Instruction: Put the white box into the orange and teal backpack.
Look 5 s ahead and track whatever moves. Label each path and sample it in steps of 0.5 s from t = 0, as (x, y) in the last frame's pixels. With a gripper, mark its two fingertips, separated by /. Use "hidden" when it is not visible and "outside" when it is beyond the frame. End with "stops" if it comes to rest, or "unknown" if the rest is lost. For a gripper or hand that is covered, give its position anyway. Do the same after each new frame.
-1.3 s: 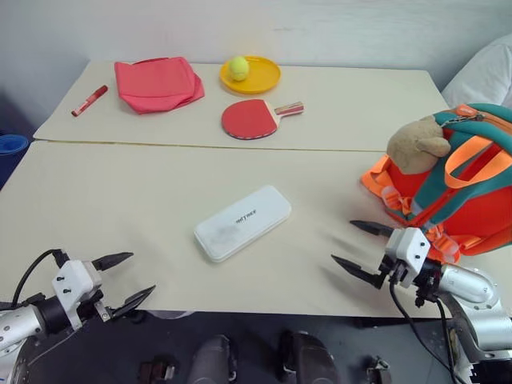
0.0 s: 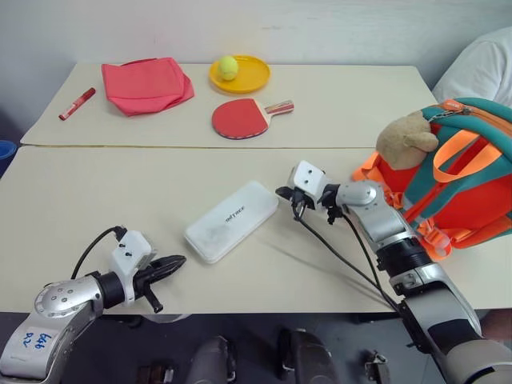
white box: (232, 222) (239, 226) (255, 238) (261, 244) (259, 243) (259, 238) (271, 230) (277, 216) (263, 217) (220, 206) (184, 182)
orange and teal backpack: (453, 175) (453, 175) (455, 177) (458, 179) (459, 180) (461, 181) (462, 183) (462, 182) (459, 179) (436, 170) (358, 198)
tan plush keychain: (406, 141) (407, 141) (410, 142) (413, 144) (414, 145) (415, 146) (418, 147) (417, 146) (414, 143) (374, 135) (283, 186)
left gripper: (185, 257)/(186, 259) (194, 246)/(195, 249) (203, 244)/(204, 247) (215, 240)/(214, 245) (228, 233)/(223, 243) (241, 230)/(236, 238) (253, 228)/(249, 234) (256, 223)/(252, 227) (241, 227)/(237, 231) (205, 215)/(202, 219) (171, 193)/(170, 198)
right gripper: (277, 190)/(275, 192) (282, 200)/(281, 203) (304, 233)/(304, 236) (315, 249)/(314, 253) (311, 241)/(310, 244) (319, 241)/(315, 247) (352, 250)/(339, 263) (431, 243)/(395, 258) (447, 205)/(408, 212) (360, 174)/(346, 178) (310, 235)/(300, 238)

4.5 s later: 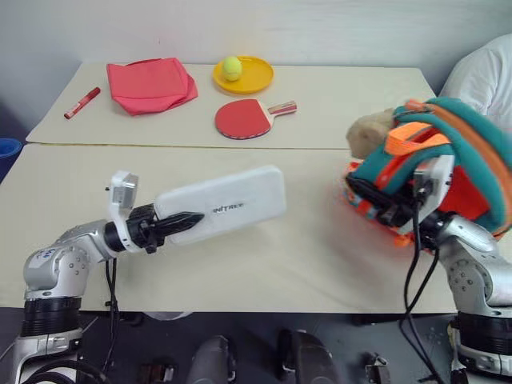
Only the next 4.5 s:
white box: (220, 206) (184, 182) (220, 175) (250, 174) hidden hidden hidden hidden hidden hidden
orange and teal backpack: (436, 170) (358, 198) (363, 202) (369, 206) (367, 201) (367, 196) (368, 192) (367, 189) (368, 192) (374, 201)
tan plush keychain: (374, 135) (283, 186) (307, 201) (322, 214) (316, 208) (314, 199) (317, 193) (297, 171) (265, 169) (268, 214)
left gripper: (205, 215)/(202, 219) (171, 193)/(170, 198) (202, 189)/(199, 193) (225, 186)/(222, 189) (267, 175)/(265, 192) (281, 153)/(282, 188) (299, 161)/(304, 204) (289, 155)/(295, 190) (259, 163)/(264, 179) (262, 210)/(266, 223)
right gripper: (360, 174)/(346, 178) (310, 235)/(300, 238) (332, 243)/(323, 246) (350, 247)/(342, 250) (345, 243)/(337, 245) (339, 237)/(331, 239) (335, 232)/(327, 234) (336, 227)/(328, 228) (342, 226)/(334, 228) (340, 234)/(332, 235)

